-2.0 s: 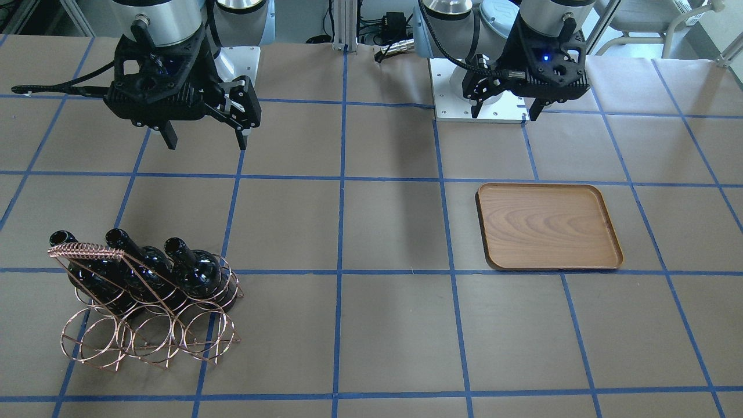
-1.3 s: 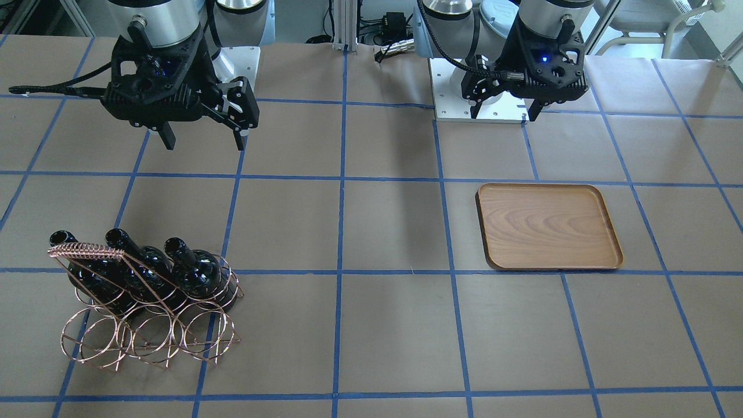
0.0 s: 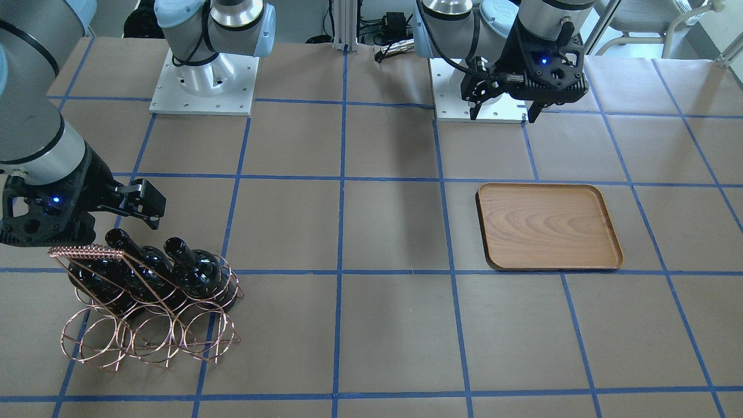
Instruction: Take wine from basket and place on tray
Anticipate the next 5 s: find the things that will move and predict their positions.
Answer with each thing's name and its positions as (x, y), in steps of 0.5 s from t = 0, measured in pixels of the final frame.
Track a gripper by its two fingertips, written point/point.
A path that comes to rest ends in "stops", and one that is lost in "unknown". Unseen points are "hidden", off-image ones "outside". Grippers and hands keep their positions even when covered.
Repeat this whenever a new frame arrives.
dark wine bottle: (147, 268) (147, 268) (141, 257) (131, 238) (126, 218) (184, 190) (252, 181) (334, 200) (370, 204) (387, 202) (396, 201)
robot's left gripper: (527, 120)/(474, 118) (526, 120)/(474, 118) (527, 119)/(474, 117) (531, 119)/(477, 116) (547, 122)/(492, 122) (565, 120)/(510, 123) (588, 120)/(533, 123) (626, 120)/(572, 125) (637, 124)/(586, 130) (636, 125)/(585, 132) (631, 128)/(581, 134)
robot's right gripper: (153, 223)/(91, 224) (153, 241)/(98, 243) (140, 247)/(115, 248) (123, 239)/(100, 239) (102, 173)/(76, 173) (158, 134)/(136, 132) (251, 144)/(232, 141) (341, 168)/(324, 163) (396, 177)/(379, 171) (407, 173)/(391, 167) (410, 174)/(389, 165)

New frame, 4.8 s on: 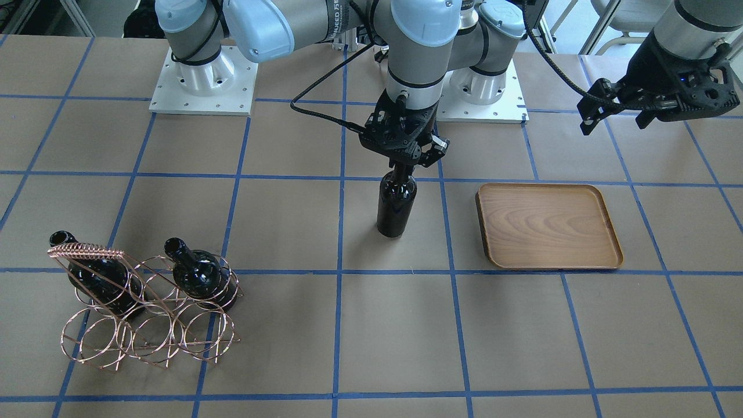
dark wine bottle: (396, 201) (396, 201) (396, 201) (396, 201) (396, 201) (396, 201) (396, 201) (396, 201) (413, 203) (437, 207) (471, 206)
robot's left gripper: (636, 126)/(585, 132) (625, 132)/(575, 137) (580, 140)/(533, 143) (501, 143)/(449, 138) (446, 142)/(396, 133) (431, 165)/(385, 156) (421, 175)/(384, 168) (420, 175)/(386, 168) (410, 174)/(394, 171) (428, 174)/(411, 171) (514, 175)/(495, 173)
robot's right gripper: (408, 173)/(392, 166) (416, 175)/(380, 161) (373, 167)/(321, 155) (278, 143)/(216, 142) (218, 128)/(152, 127) (214, 134)/(147, 133) stops

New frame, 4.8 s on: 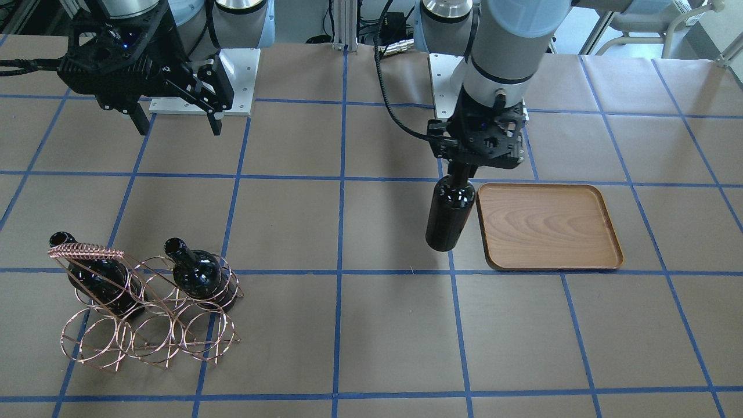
dark wine bottle: (450, 209) (494, 203) (538, 197) (573, 193) stops
robot's left gripper: (466, 174)/(447, 171) (569, 176)/(550, 174) (602, 168)/(586, 166) (608, 166)/(593, 163) (608, 169)/(593, 167) (610, 172)/(591, 169) (636, 151)/(591, 148) (609, 123)/(560, 125) (573, 108)/(522, 111) (559, 112)/(506, 112) (544, 115)/(491, 113)

